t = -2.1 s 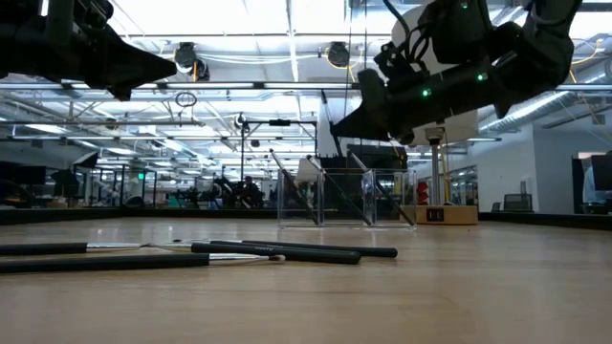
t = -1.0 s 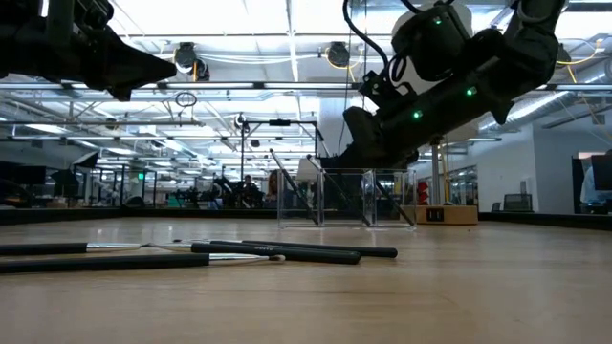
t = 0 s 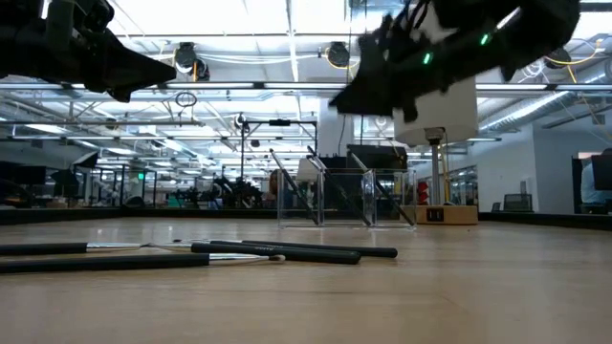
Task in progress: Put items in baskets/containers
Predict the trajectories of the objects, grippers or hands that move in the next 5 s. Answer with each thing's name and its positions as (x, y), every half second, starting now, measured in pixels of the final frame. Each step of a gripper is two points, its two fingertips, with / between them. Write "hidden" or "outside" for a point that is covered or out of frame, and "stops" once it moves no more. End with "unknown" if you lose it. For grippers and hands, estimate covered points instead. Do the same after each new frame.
robot's left gripper: (178, 74)/(177, 72) (177, 72)/(176, 69) (176, 68)/(174, 65) (176, 69)/(174, 67) (175, 78)/(173, 75) (174, 83)/(172, 81) (174, 85)/(172, 82) stops
robot's right gripper: (322, 122)/(330, 127) outside (428, 72)/(428, 72) (403, 67)/(403, 67) (385, 77)/(385, 78) (363, 88)/(362, 89) (312, 75)/(312, 76) (238, 61)/(238, 61) (227, 143)/(240, 149) (263, 222)/(273, 216) (278, 243)/(286, 234)

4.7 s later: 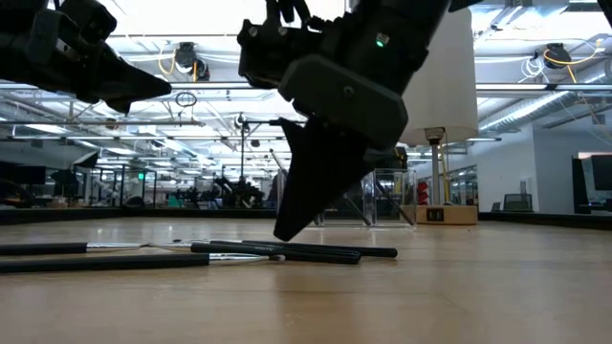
black makeup brush: (301, 247) (305, 246) (308, 245) (310, 245) (310, 245) (310, 245) (310, 245) (309, 204) (309, 164) (308, 124) hidden
robot's right gripper: (274, 236)/(283, 228) (278, 243)/(287, 234) (311, 279)/(316, 270) (320, 290)/(325, 280) (317, 287)/(321, 276) (327, 309)/(330, 295) (337, 323)/(339, 308) (337, 318)/(337, 313) (321, 281)/(321, 281) (290, 150)/(290, 150) (285, 77)/(285, 77)

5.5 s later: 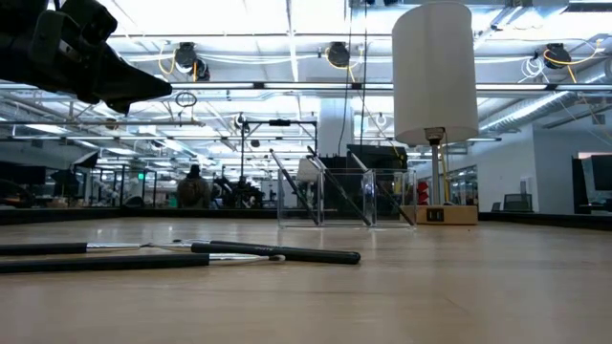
black makeup brush: hidden (369, 32) (370, 30) (362, 39) (364, 91) (367, 123) (372, 142) (374, 151) (376, 157) (378, 162) (378, 166)
robot's right gripper: outside (356, 34)/(356, 34) (360, 35)/(360, 35) (348, 40)/(348, 40) (345, 95)/(345, 95) (352, 125)/(352, 125) (359, 139)/(359, 139) (364, 154)/(364, 154) (368, 157)/(368, 157) (368, 165)/(368, 165) (362, 169)/(362, 169)

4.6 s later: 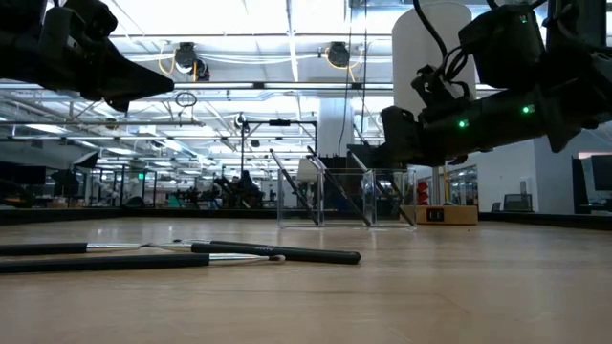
black makeup brush: (379, 163) (377, 167) (377, 176) (381, 186) stops
robot's left gripper: (176, 86)/(175, 84) (176, 86)/(175, 84) (176, 86)/(175, 84) (176, 85)/(175, 83) (177, 81)/(175, 79) (177, 79)/(175, 77) (178, 63)/(176, 62) (177, 50)/(175, 47) (160, 89)/(156, 86) (141, 88)/(137, 83) (98, 84)/(88, 79)
robot's right gripper: (367, 166)/(367, 166) (362, 170)/(362, 170) (360, 171)/(364, 172) (355, 90)/(361, 92) outside (384, 59)/(384, 59) (395, 87)/(395, 87) (393, 62)/(393, 62) (383, 32)/(383, 32) (378, 55)/(378, 55) (394, 31)/(394, 31)

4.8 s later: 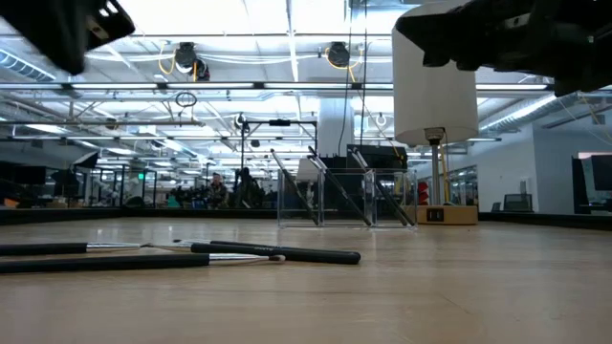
slim black makeup brush: (53, 248) (53, 248) (53, 248) (53, 248) (53, 248) (52, 249) (51, 249) (55, 248) (62, 246) (59, 244) (63, 224)
robot's left gripper: (106, 70)/(98, 64) (87, 148)/(78, 146) (105, 194)/(76, 198) (95, 234)/(77, 244) (91, 256)/(75, 265) (99, 271)/(91, 276) (86, 289)/(85, 290) (90, 279)/(89, 280) (107, 243)/(107, 244) (99, 242)/(97, 243) (97, 238)/(95, 239)
robot's right gripper: (388, 38)/(388, 38) (400, 33)/(400, 33) stops

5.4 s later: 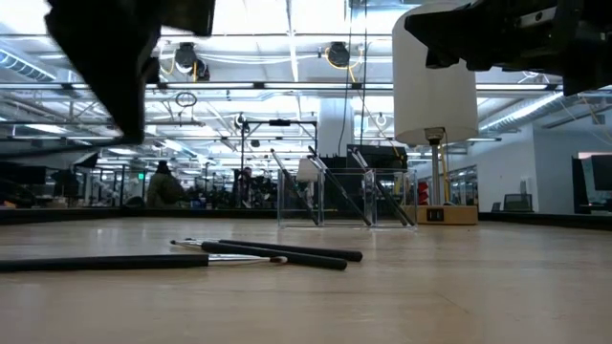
slim black makeup brush: (98, 145) (217, 24) (272, 0) (301, 0) (309, 19) (291, 49) (296, 82) (302, 110) (306, 137) (309, 159) (308, 170)
robot's left gripper: (139, 156)/(138, 155) (237, 38)/(237, 37) outside outside (312, 19)/(312, 18) (293, 46)/(293, 45) (292, 60)/(292, 59) (305, 102)/(306, 101) (308, 124)/(309, 123) (310, 140)/(310, 140) (310, 150)/(310, 149)
robot's right gripper: (398, 34)/(398, 34) (398, 36)/(398, 36) (398, 40)/(398, 40) (398, 45)/(398, 45) (398, 49)/(398, 49) (395, 50)/(395, 50) (393, 36)/(393, 36) (392, 41)/(392, 41) stops

